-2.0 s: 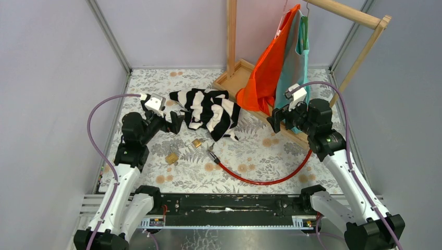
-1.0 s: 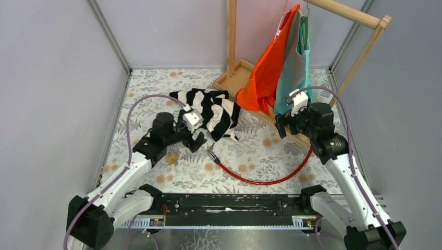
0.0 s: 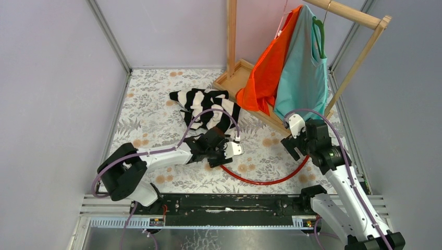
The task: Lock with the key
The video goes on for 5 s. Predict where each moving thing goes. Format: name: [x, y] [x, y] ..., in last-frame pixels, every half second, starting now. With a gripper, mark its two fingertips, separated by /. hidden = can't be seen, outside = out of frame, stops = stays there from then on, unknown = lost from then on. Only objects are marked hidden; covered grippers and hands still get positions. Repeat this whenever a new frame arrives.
red cable lock: [262, 182] [256, 175] [256, 175] [256, 175] [261, 171] [262, 169] stops
teal shirt on green hanger: [304, 68] [303, 67] [300, 69] [301, 70] [302, 71] [298, 71] [295, 73] stops
orange shirt: [268, 68] [269, 67] [269, 66] [269, 66] [270, 65] [272, 59] stops
left gripper: [217, 166]/[231, 160] [205, 158]/[218, 150] [212, 162]/[215, 152] [213, 160]/[219, 152] [218, 156]/[223, 149] [222, 153]/[226, 146] [222, 150]/[225, 145] stops
right gripper: [296, 160]/[282, 142] [289, 161]/[275, 143] [278, 158]/[266, 142] [274, 155]/[263, 140] [260, 144]/[247, 136] [243, 144]/[233, 136] [238, 157]/[231, 146] [235, 153]/[229, 145] stops

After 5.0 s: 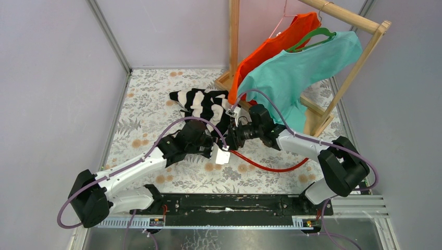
red cable lock: [262, 166] [262, 163] [261, 162] [260, 161] [259, 160] [258, 159] [257, 158] [256, 157] stops
left gripper: [220, 150]/[223, 144] [217, 153]/[220, 135] [217, 149]/[221, 133] [218, 144]/[222, 130] [219, 140]/[222, 127] [219, 136]/[223, 125] [220, 132]/[224, 122] [221, 128]/[224, 119] [221, 124]/[225, 117] [222, 120]/[225, 114] [221, 118]/[224, 113]
right gripper: [233, 151]/[227, 144] [231, 145]/[228, 139] [231, 143]/[227, 137] [230, 140]/[227, 134] [230, 138]/[226, 132] [229, 136]/[226, 130] [229, 133]/[225, 127] [228, 131]/[225, 125] [227, 129]/[224, 123] stops

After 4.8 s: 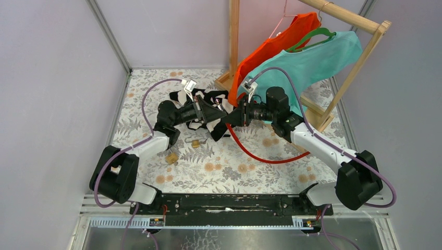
red cable lock: [253, 155] [253, 156] [252, 158] [252, 160] [251, 161] [250, 163] [250, 164] stops
left gripper: [222, 117]/[226, 113] [218, 118]/[222, 113] [215, 119]/[218, 113] [211, 119]/[215, 113] [207, 120]/[211, 114] [203, 121]/[207, 114] [199, 121]/[204, 114] [195, 122]/[200, 114] [185, 117]/[189, 110] [173, 110]/[177, 104] [169, 107]/[173, 103]
right gripper: [227, 125]/[224, 119] [228, 128]/[224, 122] [229, 131]/[224, 125] [231, 134]/[223, 128] [232, 137]/[223, 131] [233, 139]/[223, 134] [235, 142]/[223, 137] [236, 145]/[223, 140] [229, 154]/[216, 150] [214, 159]/[204, 151] [208, 158]/[203, 151]

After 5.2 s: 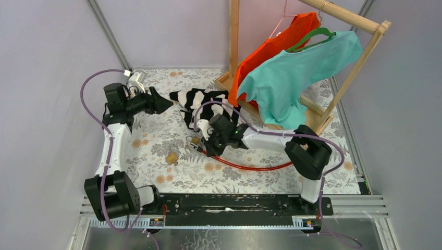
red cable lock: [249, 167] [247, 154] [249, 148] [247, 148] [245, 149] [244, 150] [245, 152] [245, 151] [246, 155] stops
left gripper: [169, 107]/[173, 103] [187, 111]/[191, 106] [201, 115]/[205, 108] [213, 117]/[216, 109] [214, 114]/[217, 107] [214, 110]/[217, 105] [216, 112]/[219, 107] [219, 112]/[221, 107] [221, 118]/[224, 113] stops
right gripper: [208, 157]/[206, 151] [217, 133]/[215, 128] [224, 121]/[222, 116] [223, 118]/[220, 113] [222, 119]/[220, 114] [222, 119]/[219, 115] [222, 121]/[220, 116] [230, 120]/[224, 113] [225, 114]/[221, 108] [222, 112]/[219, 106] [221, 110]/[219, 106]

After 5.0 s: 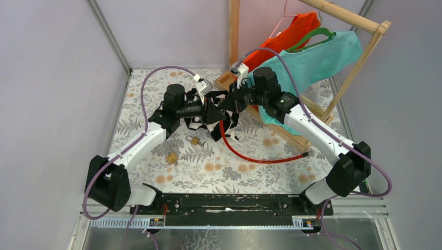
red cable lock: [246, 156] [248, 158] [250, 160] [250, 159] [250, 159] [250, 159] [238, 157] [227, 154] [217, 152] stops
left gripper: [222, 120]/[225, 115] [223, 125]/[226, 120] [224, 131]/[227, 126] [224, 129]/[227, 124] [224, 128]/[226, 123] [218, 128]/[222, 124] [204, 126]/[208, 121] [189, 124]/[194, 119] [176, 123]/[182, 117] stops
right gripper: [221, 110]/[219, 106] [222, 113]/[220, 110] [223, 117]/[221, 114] [224, 117]/[221, 114] [245, 127]/[233, 119] [279, 151]/[264, 133] [275, 153]/[261, 135] [272, 154]/[258, 136] [269, 155]/[255, 137] [265, 153]/[254, 133] [262, 150]/[252, 130]

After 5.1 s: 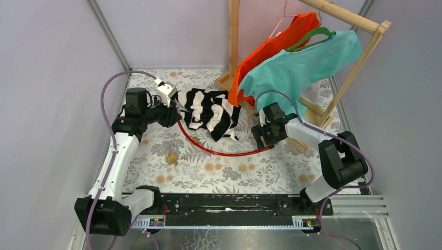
red cable lock: [217, 152] [217, 155] [213, 157] [209, 159] [205, 161] [204, 164] [204, 166] [206, 166] [208, 166] [216, 169] [222, 171]
left gripper: [176, 124]/[182, 118] [181, 126]/[186, 120] [179, 133]/[185, 128] [173, 139]/[180, 135] [169, 143]/[175, 138] [168, 145]/[174, 140] [171, 145]/[177, 140] [171, 145]/[178, 140] [174, 144]/[180, 139] [180, 142]/[186, 137] [185, 141]/[191, 136]
right gripper: [261, 150]/[252, 129] [275, 163]/[259, 146] [273, 161]/[257, 145] [264, 156]/[252, 138] [255, 153]/[247, 132] [248, 151]/[242, 129] [244, 144]/[237, 124] [243, 141]/[237, 122] [246, 139]/[241, 127] [252, 138]/[246, 136] [255, 140]/[250, 138]

